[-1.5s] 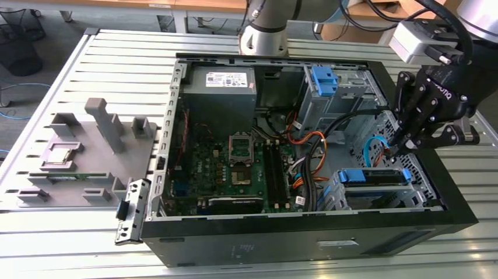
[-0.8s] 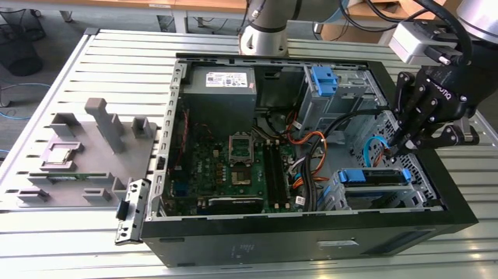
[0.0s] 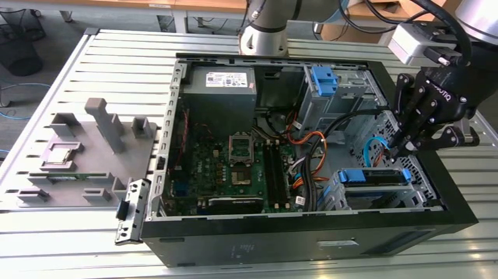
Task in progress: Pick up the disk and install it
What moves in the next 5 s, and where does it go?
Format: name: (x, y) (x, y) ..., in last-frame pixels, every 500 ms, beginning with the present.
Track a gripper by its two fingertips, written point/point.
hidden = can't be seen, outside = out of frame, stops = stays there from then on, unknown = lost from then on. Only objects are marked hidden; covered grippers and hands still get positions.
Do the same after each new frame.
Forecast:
gripper: (394, 149)/(398, 156) (394, 149)/(399, 156) (394, 149)/(398, 156) (395, 151)/(397, 154) (395, 151)/(397, 154) (394, 152)/(396, 155) (391, 154)/(393, 157) (391, 155)/(393, 159) stops

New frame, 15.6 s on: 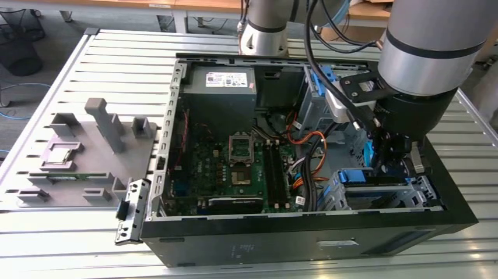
gripper: (377, 168)/(381, 175) (379, 165)/(383, 173) (382, 161)/(387, 169) (386, 157)/(391, 165) (387, 156)/(392, 164) (380, 157)/(385, 165) (372, 158)/(376, 166) (365, 158)/(369, 166) stops

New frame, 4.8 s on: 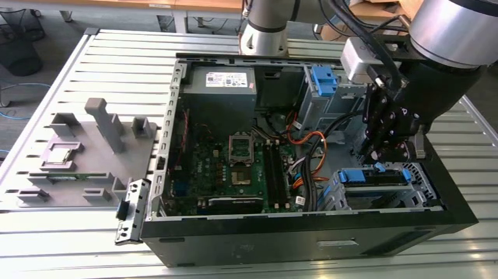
gripper: (364, 156)/(367, 164) (368, 156)/(371, 164) (375, 156)/(378, 163) (379, 156)/(382, 164) (384, 156)/(387, 163) stops

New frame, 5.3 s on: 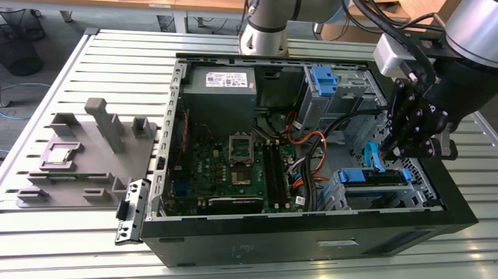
red and black power cable: (381, 155) (382, 154) (384, 152) (385, 150) (387, 149) (390, 149) (393, 148) stops
gripper: (386, 151)/(388, 159) (388, 149)/(390, 157) (390, 146)/(392, 154) (391, 146)/(393, 154) (395, 146)/(398, 154) (402, 146)/(405, 154) (410, 146)/(413, 154) (413, 145)/(416, 153) (415, 145)/(418, 152) (416, 142)/(420, 150) (417, 139)/(420, 146)

